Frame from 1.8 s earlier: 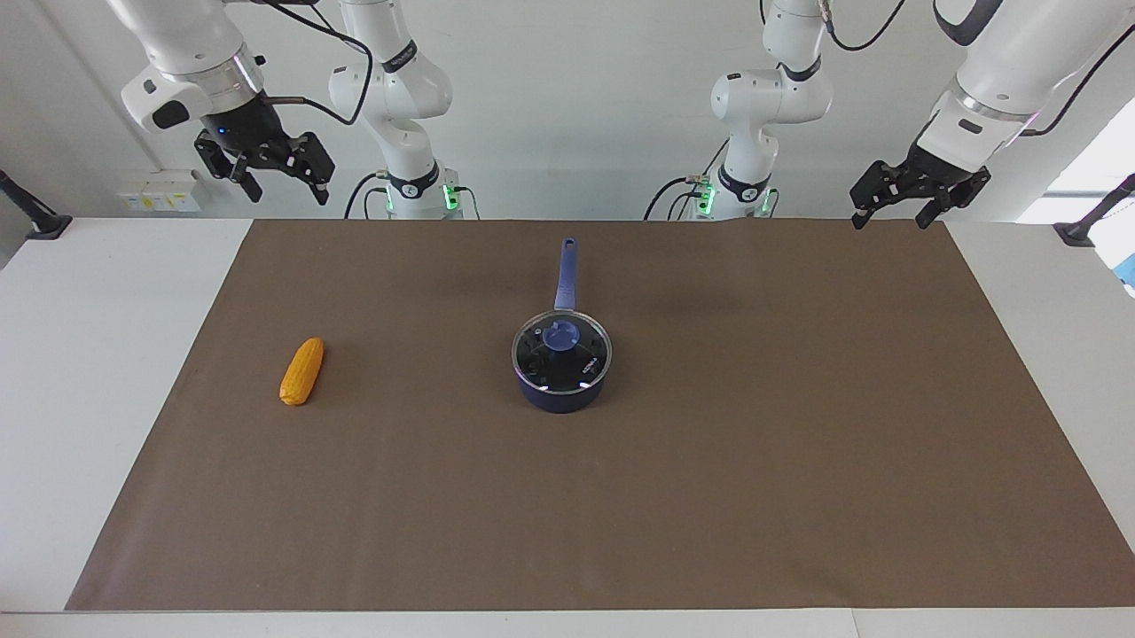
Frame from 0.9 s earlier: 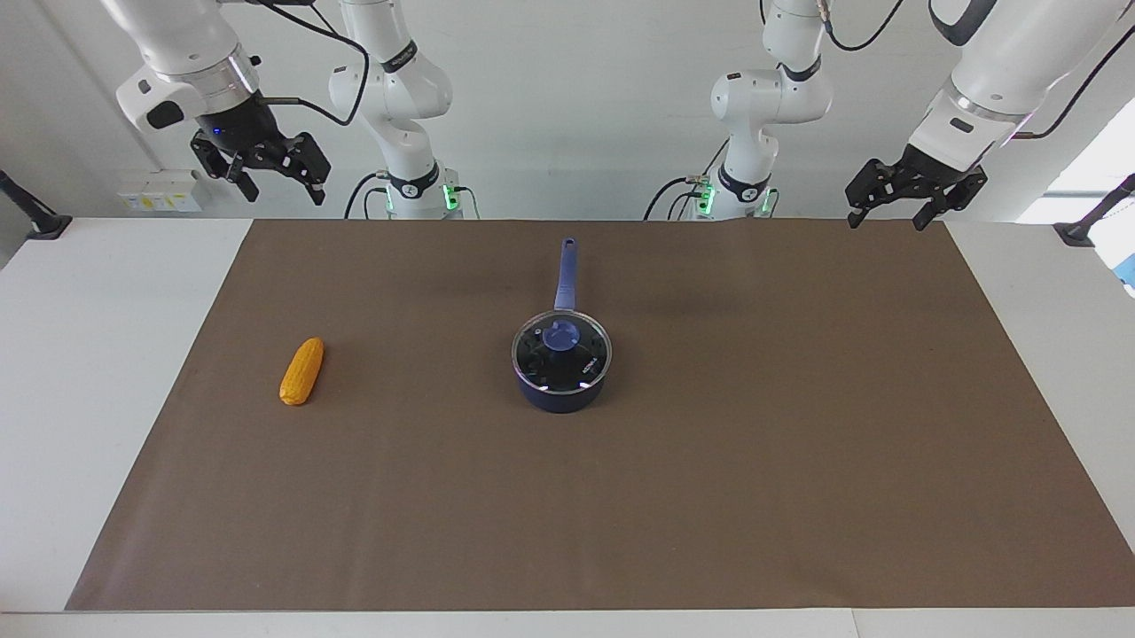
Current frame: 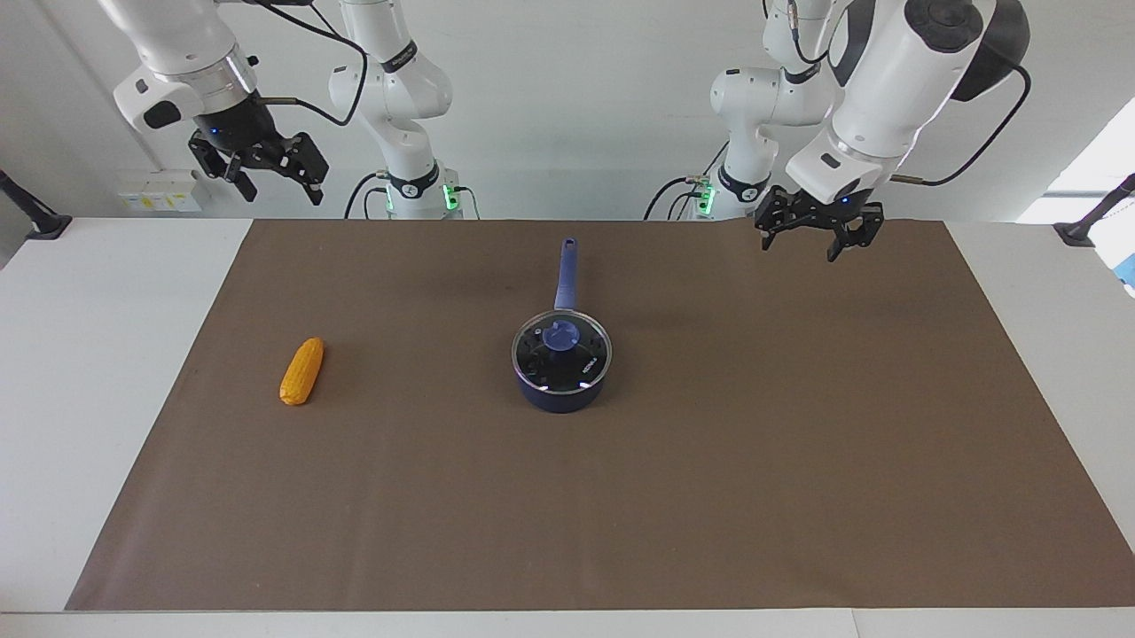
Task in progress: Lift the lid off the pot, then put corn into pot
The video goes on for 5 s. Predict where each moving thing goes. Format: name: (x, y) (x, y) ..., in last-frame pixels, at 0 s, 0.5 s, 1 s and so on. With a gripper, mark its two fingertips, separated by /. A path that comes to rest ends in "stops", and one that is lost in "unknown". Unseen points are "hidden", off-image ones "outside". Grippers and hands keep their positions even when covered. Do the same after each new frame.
robot's left gripper: (768, 247)/(829, 257) (723, 269)/(781, 280) (679, 292)/(736, 298) (621, 309)/(675, 311) (573, 314)/(626, 313) (556, 319)/(608, 317) (535, 333)/(586, 329) (536, 342)/(587, 339) (535, 342)/(585, 338) (539, 345)/(580, 342) (543, 347)/(577, 344)
robot's right gripper: (254, 196)/(315, 200) (254, 196)/(315, 200) (257, 197)/(319, 200) (252, 200)/(314, 204) (256, 201)/(317, 204) (256, 203)/(317, 207) (259, 276)/(319, 276) (265, 352)/(319, 353) (266, 370)/(315, 373) (276, 370)/(322, 374) (281, 378)/(326, 382)

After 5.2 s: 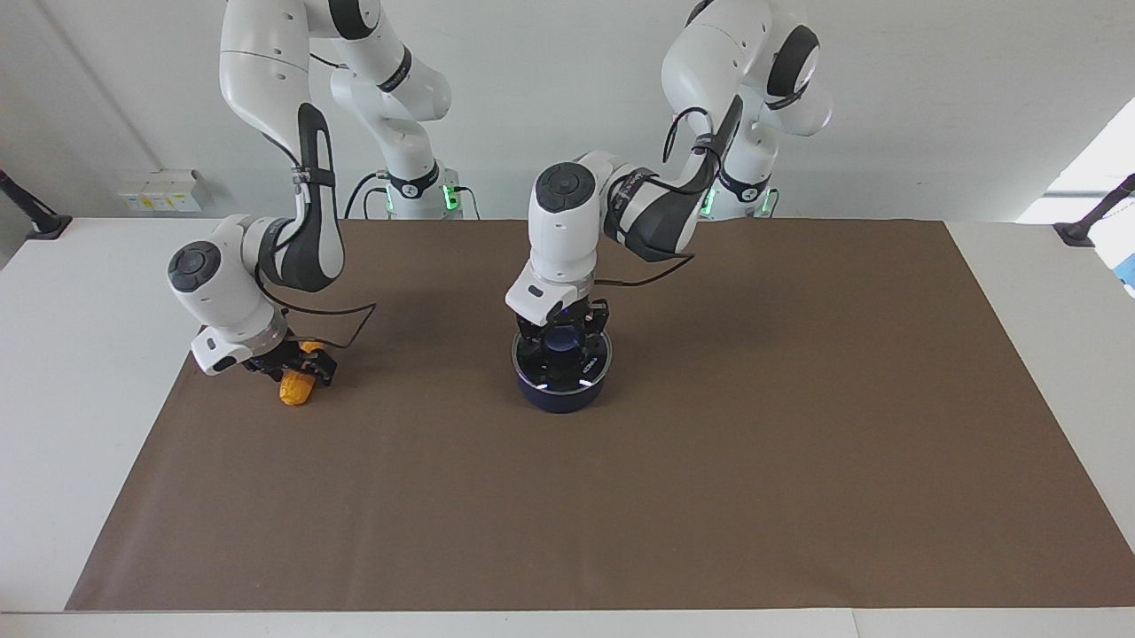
glass lid with blue knob: (562, 351) (581, 340) (663, 351) (753, 346) (811, 344) (830, 341) (823, 350) stops
yellow corn cob: (301, 370) (305, 372) (294, 370) (297, 370) (335, 349) (418, 338) (498, 333) (551, 344) (563, 349) stops
robot's left gripper: (544, 346)/(579, 343) (565, 329)/(601, 325) (647, 341)/(686, 338) (739, 339)/(778, 338) (803, 336)/(839, 338) (822, 334)/(855, 336) (813, 347)/(845, 348) (813, 348)/(845, 350) (810, 348)/(849, 349) (818, 351)/(868, 353) (851, 321)/(906, 323)
robot's right gripper: (281, 378)/(326, 382) (294, 382)/(316, 383) (285, 382)/(306, 383) (286, 383)/(308, 384) (325, 361)/(349, 362) (408, 347)/(432, 349) (489, 338)/(511, 342) (543, 353)/(564, 356) stops

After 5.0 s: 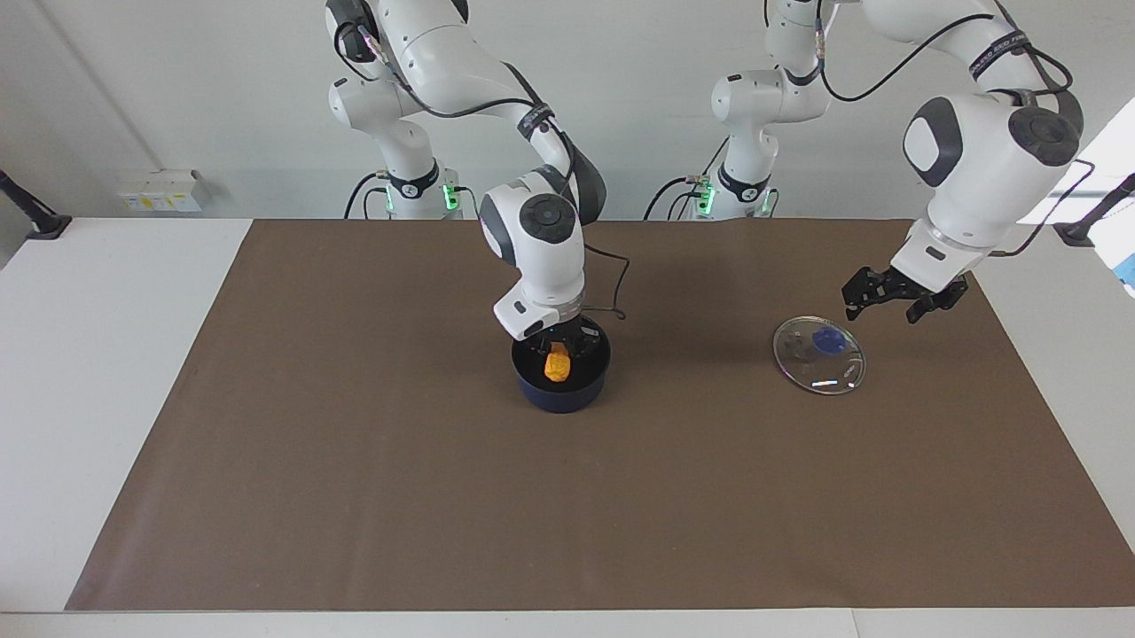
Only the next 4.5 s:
robot's left gripper: (852, 318)/(908, 321) (875, 283)/(936, 285) (877, 247)/(937, 247) (883, 223)/(944, 222) stops
robot's right gripper: (549, 360)/(569, 362) (548, 360)/(569, 363) (535, 356)/(582, 361) (517, 342)/(568, 348) (426, 294)/(483, 300) (325, 227)/(387, 231) (296, 176)/(359, 180) (284, 185)/(347, 188) (261, 186)/(325, 190) (256, 187)/(319, 192)

